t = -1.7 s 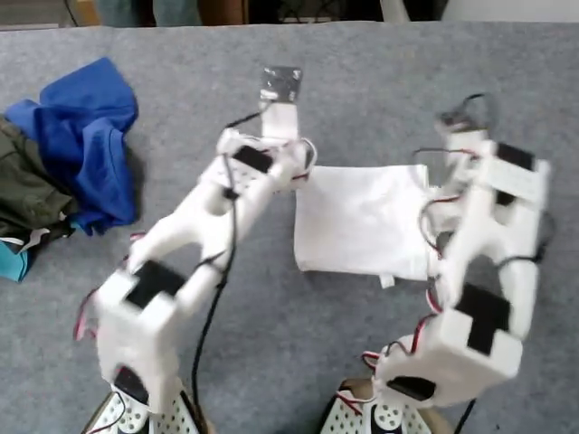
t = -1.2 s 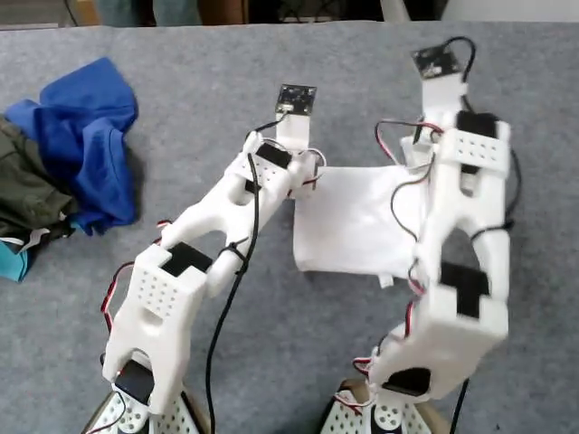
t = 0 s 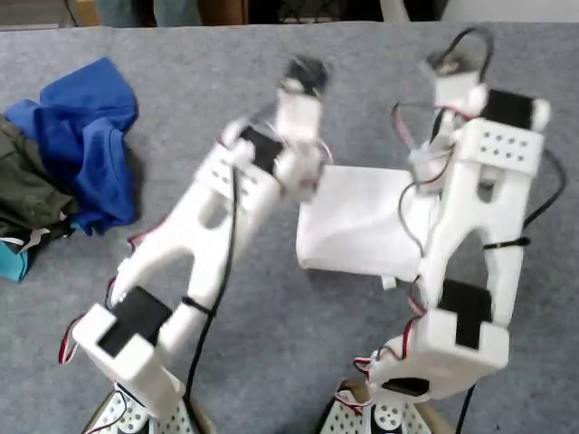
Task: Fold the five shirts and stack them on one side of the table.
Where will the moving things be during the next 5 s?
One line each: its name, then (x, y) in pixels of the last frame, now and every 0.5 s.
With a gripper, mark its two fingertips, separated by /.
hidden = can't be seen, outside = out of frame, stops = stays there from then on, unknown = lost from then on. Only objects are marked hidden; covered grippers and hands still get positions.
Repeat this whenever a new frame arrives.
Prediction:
white folded shirt: (369, 222) (368, 222) (367, 222) (367, 222) (367, 222) (367, 222) (370, 222) (370, 219) (401, 190) (443, 177) (471, 184)
left gripper: (289, 187)/(300, 189) (292, 235)/(303, 239) (293, 235)/(304, 239) (293, 203)/(304, 207) (263, 176)/(274, 178) (198, 192)/(210, 192) (169, 233)/(182, 231) (168, 232)/(181, 231) (168, 232)/(181, 231) (166, 233)/(182, 232) (163, 234)/(183, 234)
right gripper: (439, 193)/(425, 189) (437, 237)/(424, 235) (442, 255)/(428, 252) (450, 255)/(436, 251) (455, 251)/(439, 244) (443, 249)/(421, 234) (424, 256)/(402, 240) (424, 243)/(413, 236) (456, 197)/(448, 191) (496, 178)/(487, 172) (516, 182)/(505, 174)

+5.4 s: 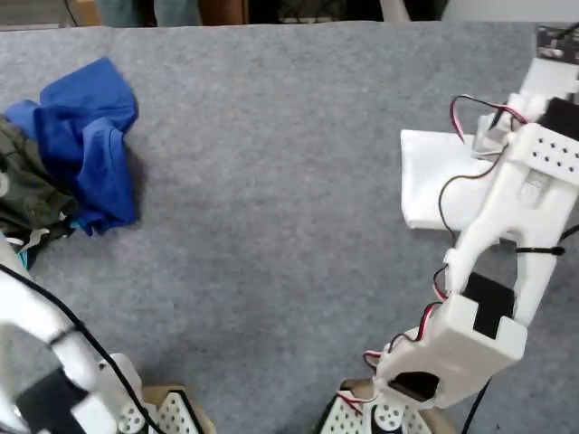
dark olive printed shirt: (24, 187) (44, 180) (88, 190) (147, 210) (194, 227) (194, 227) (224, 230) (261, 248) stops
blue shirt: (84, 143) (87, 145) (99, 140) (115, 131) (127, 123) (122, 121) (74, 127) (49, 135) (63, 138) (62, 139) (70, 142)
turquoise shirt: (10, 259) (13, 259) (16, 248) (21, 231) (25, 217) (25, 217) (22, 220) (20, 220) (22, 221) stops
left gripper: outside (80, 185)/(87, 178) (85, 182)/(97, 167) (94, 178)/(115, 150) (102, 171)/(128, 138) (108, 158)/(123, 147) (54, 152)/(67, 141) (4, 174)/(14, 165) (25, 129)/(47, 110) (52, 161)/(63, 152) (96, 175)/(109, 167)
right gripper: (497, 164)/(479, 154) (481, 168)/(464, 159) (436, 178)/(417, 173) (372, 193)/(349, 192) (315, 210)/(291, 214) (289, 238)/(278, 241) (364, 237)/(354, 240) (413, 282)/(403, 283) (425, 246)/(388, 247) (331, 165)/(304, 173) (308, 153)/(286, 160)

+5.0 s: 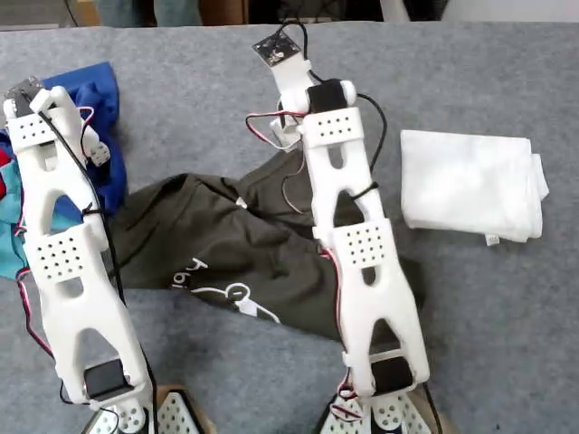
dark olive printed shirt: (262, 250) (262, 250) (262, 250) (262, 250) (265, 247) (273, 236) (273, 238) (273, 238) (270, 243) (263, 256) (262, 258)
blue shirt: (70, 142) (58, 138) (60, 140) stops
red shirt: (3, 174) hidden hidden hidden hidden hidden (2, 189) stops
left gripper: (96, 175)/(109, 167) (50, 175)/(62, 165) (63, 175)/(75, 166) (65, 175)/(78, 166) (64, 172)/(77, 163) (74, 150)/(92, 138) (156, 129)/(189, 110) (188, 176)/(209, 168) (193, 228)/(204, 227) (168, 293)/(178, 292) (123, 283)/(141, 272)
right gripper: (308, 153)/(286, 160) (305, 163)/(290, 168) (304, 166)/(291, 171) (303, 167)/(292, 171) (315, 155)/(306, 158) (384, 115)/(371, 115) (449, 108)/(423, 102) (424, 112)/(398, 108) (389, 123)/(362, 123) (342, 145)/(313, 152) (290, 167)/(271, 177)

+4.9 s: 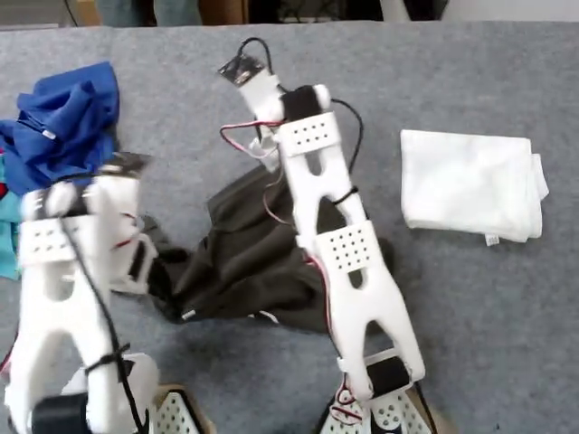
dark olive printed shirt: (262, 258) (262, 258) (266, 254) (276, 245) (281, 241) stops
left gripper: (134, 292)/(151, 283) (78, 246)/(99, 228) (72, 221)/(96, 197) (103, 202)/(136, 178) (121, 200)/(161, 182) (125, 212)/(164, 201) (116, 201)/(157, 191) (147, 220)/(185, 213) (136, 218)/(173, 212) (142, 217)/(166, 212) (146, 211)/(155, 210)
right gripper: (291, 165)/(271, 175) (284, 175)/(272, 182) (301, 163)/(292, 168) (342, 137)/(333, 140) (360, 129)/(350, 130) (360, 129)/(350, 131) stops

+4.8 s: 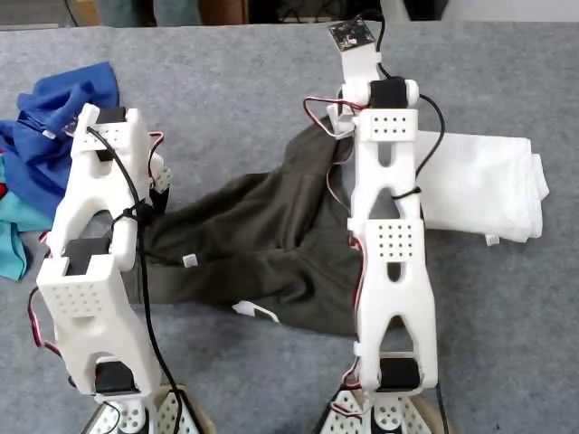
dark olive printed shirt: (281, 241) (280, 237) (277, 228) (275, 180) (275, 145) (282, 224) (283, 241) (271, 192) (271, 183) (272, 216) (271, 237)
left gripper: (147, 216)/(157, 215) (143, 204)/(152, 202) (134, 182)/(143, 180) (105, 128)/(115, 124) (37, 133)/(46, 127) (0, 241)/(4, 237) (28, 236)/(31, 233) (75, 121)/(83, 118) (105, 109)/(115, 105) (131, 193)/(141, 190) (140, 251)/(152, 249)
right gripper: (356, 130)/(346, 132) (356, 130)/(346, 132) (359, 121)/(349, 122) (392, 61)/(381, 63) (499, 24)/(482, 27) (566, 105)/(558, 107) (527, 111)/(523, 113) (440, 37)/(430, 39) (403, 21)/(390, 25) (393, 108)/(382, 112) (389, 196)/(378, 201)

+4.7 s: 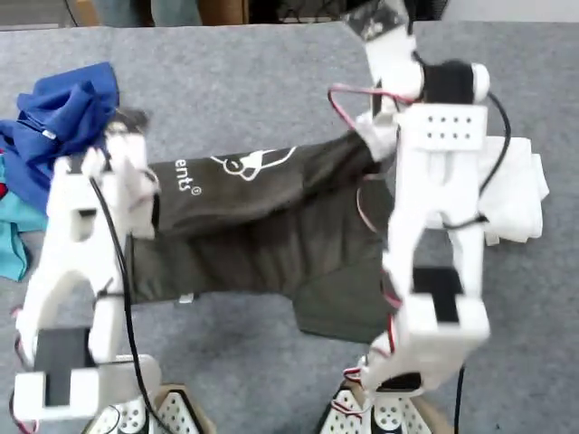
left gripper: (143, 234)/(154, 232) (137, 262)/(150, 261) (132, 289)/(146, 289) (129, 287)/(144, 286) (128, 265)/(142, 262) (127, 243)/(140, 239) (122, 236)/(135, 232) (117, 233)/(130, 229) (112, 231)/(125, 228) (110, 236)/(124, 232) (109, 240)/(122, 236)
right gripper: (387, 160)/(377, 165) (390, 220)/(378, 225) (393, 280)/(379, 286) (391, 281)/(376, 287) (385, 243)/(370, 249) (379, 206)/(363, 211) (379, 194)/(364, 199) (381, 190)/(368, 193) (381, 194)/(368, 198) (371, 234)/(359, 240) (362, 274)/(349, 283)

